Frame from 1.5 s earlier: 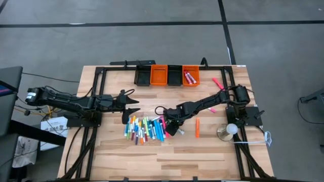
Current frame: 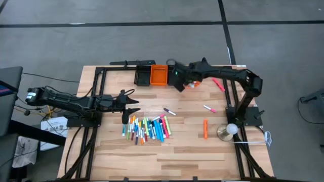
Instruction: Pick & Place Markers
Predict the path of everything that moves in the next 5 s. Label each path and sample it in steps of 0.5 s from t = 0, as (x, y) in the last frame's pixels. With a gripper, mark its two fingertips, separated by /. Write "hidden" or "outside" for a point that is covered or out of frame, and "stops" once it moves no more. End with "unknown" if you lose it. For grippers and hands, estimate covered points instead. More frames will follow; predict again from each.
robot's right gripper: (184, 79)/(186, 77) (188, 75)/(190, 74) (188, 76)/(190, 74) (187, 76)/(191, 73) (188, 76)/(191, 73) (179, 82)/(182, 79) (167, 104)/(169, 100) (161, 117)/(162, 114) (160, 123)/(161, 120) (160, 124)/(161, 121) (160, 127)/(161, 124)

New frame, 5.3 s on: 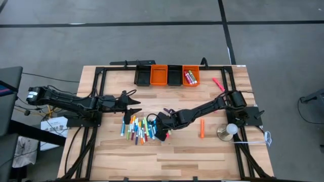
navy-capped marker: hidden hidden hidden (166, 128) (168, 126) (170, 123) (172, 115) (179, 96) (188, 80) (190, 78) (191, 78)
orange highlighter: (202, 128) (203, 128) (203, 128) (203, 128) (203, 128) (204, 128) (205, 128) (209, 129) (214, 130) stops
light green highlighter: (168, 125) (168, 125) (169, 125) (178, 122) (186, 119) (193, 116) (199, 114) stops
pink highlighter: (165, 128) (165, 128) (166, 128) (170, 126) (172, 124) (174, 122) (177, 119) stops
robot's right gripper: (160, 127)/(161, 124) (160, 126)/(162, 123) (160, 129)/(161, 126) (161, 128)/(162, 125) (163, 127)/(165, 124) (164, 124)/(165, 122) (169, 112)/(171, 110) (176, 90)/(178, 88) (188, 74)/(190, 73) stops

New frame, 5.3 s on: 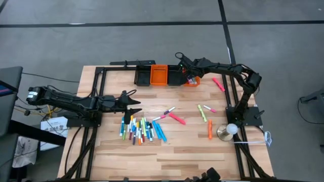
turquoise marker: (122, 126) (122, 126) (122, 126) (122, 126) (122, 126) (122, 126) (122, 126) (122, 126) (122, 126) (120, 126) (109, 126)
green-capped thin marker: (125, 132) (125, 132) (125, 132) (125, 132) (125, 132) (125, 132) (125, 132) (125, 132) (125, 132) (123, 131) (112, 130)
orange-capped thin marker: (139, 138) (139, 138) (139, 138) (139, 138) (139, 138) (139, 138) (139, 138) (139, 138) (139, 138) (133, 138) (124, 138)
robot's left gripper: (141, 103)/(142, 109) (141, 103)/(142, 109) (141, 103)/(142, 109) (141, 104)/(142, 110) (142, 113)/(141, 119) (147, 121)/(146, 127) (150, 124)/(148, 130) (151, 127)/(148, 133) stops
robot's right gripper: (189, 74)/(193, 71) (188, 74)/(193, 71) (175, 79)/(179, 76) (165, 102)/(167, 98) (164, 130)/(164, 125) (169, 128)/(168, 124) (175, 130)/(174, 125) (178, 130)/(177, 125) (176, 127)/(175, 122) stops

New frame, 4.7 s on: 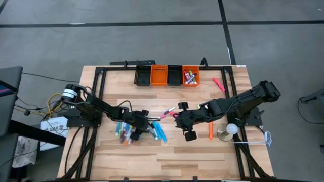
dark teal-capped marker: (151, 132) (152, 132) (153, 131) (153, 131) (153, 124) (154, 116) (153, 118) stops
blue highlighter: (161, 132) (163, 132) (169, 128) (175, 124) stops
blue highlighter: (157, 130) (158, 130) (163, 127) (167, 124) (167, 124) (165, 125) (167, 124) hidden hidden (166, 125) (166, 125)
turquoise marker: (118, 126) (102, 125) stops
green-capped thin marker: (121, 131) (106, 129) stops
robot's left gripper: (151, 127)/(148, 133) (150, 128)/(148, 132) (150, 129)/(149, 131) (150, 129)/(149, 131) (152, 126)/(151, 129) (152, 115)/(152, 118) (150, 118)/(150, 121) stops
robot's right gripper: (176, 127)/(175, 122) (176, 127)/(175, 122) (176, 127)/(175, 122) (176, 127)/(175, 122) (176, 126)/(175, 121) (171, 110)/(173, 106) (166, 116)/(167, 111) (159, 124)/(159, 117) (156, 123)/(156, 114) (156, 120)/(156, 117) (156, 120)/(156, 117)

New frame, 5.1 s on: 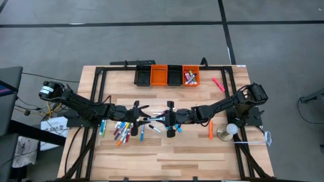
dark teal-capped marker: (153, 119) (154, 119) (166, 99) hidden hidden hidden (192, 74) stops
robot's left gripper: (151, 117)/(151, 122) (149, 111)/(149, 119) (141, 108)/(142, 116) (141, 109)/(142, 117) (142, 109)/(143, 117) (142, 109)/(143, 117) (141, 109)/(142, 117) (138, 106)/(141, 112) (137, 108)/(139, 114) (143, 126)/(140, 134) (132, 116)/(132, 123)
robot's right gripper: (156, 120)/(156, 117) (157, 120)/(157, 117) (169, 101)/(170, 99) (187, 77)/(189, 76) (191, 74)/(193, 73) (189, 76)/(194, 72) (177, 85)/(182, 81) (175, 102)/(179, 96) (174, 105)/(178, 98) (172, 103)/(176, 96) (172, 106)/(175, 99)

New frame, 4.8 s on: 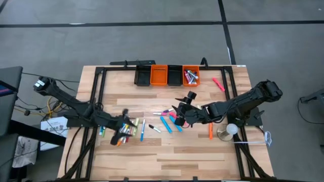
robot's left gripper: (137, 127)/(135, 134) (129, 114)/(131, 118) (122, 136)/(123, 140) (106, 143)/(107, 145) (108, 133)/(109, 135) (104, 135)/(105, 136) (101, 136)/(103, 138) (102, 134)/(104, 135) (106, 134)/(108, 135) (100, 131)/(102, 132) (97, 132)/(99, 133)

